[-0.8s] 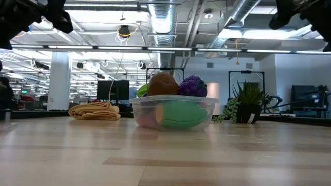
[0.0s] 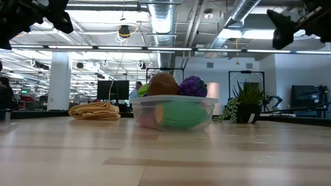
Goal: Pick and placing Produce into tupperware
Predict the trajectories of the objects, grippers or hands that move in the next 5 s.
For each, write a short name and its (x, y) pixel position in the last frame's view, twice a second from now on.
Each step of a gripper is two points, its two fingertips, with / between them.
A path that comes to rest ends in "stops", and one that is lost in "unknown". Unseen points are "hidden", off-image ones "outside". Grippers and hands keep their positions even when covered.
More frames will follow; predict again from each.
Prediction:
robot's left gripper: outside outside outside (72, 2)/outside (78, 10)/outside (81, 33)/(69, 24) (83, 41)/(72, 34) (84, 43)/(74, 36) stops
robot's right gripper: outside/(266, 12) (278, 15)/(259, 38) (275, 35)/(259, 54) (271, 36)/(257, 56) stops

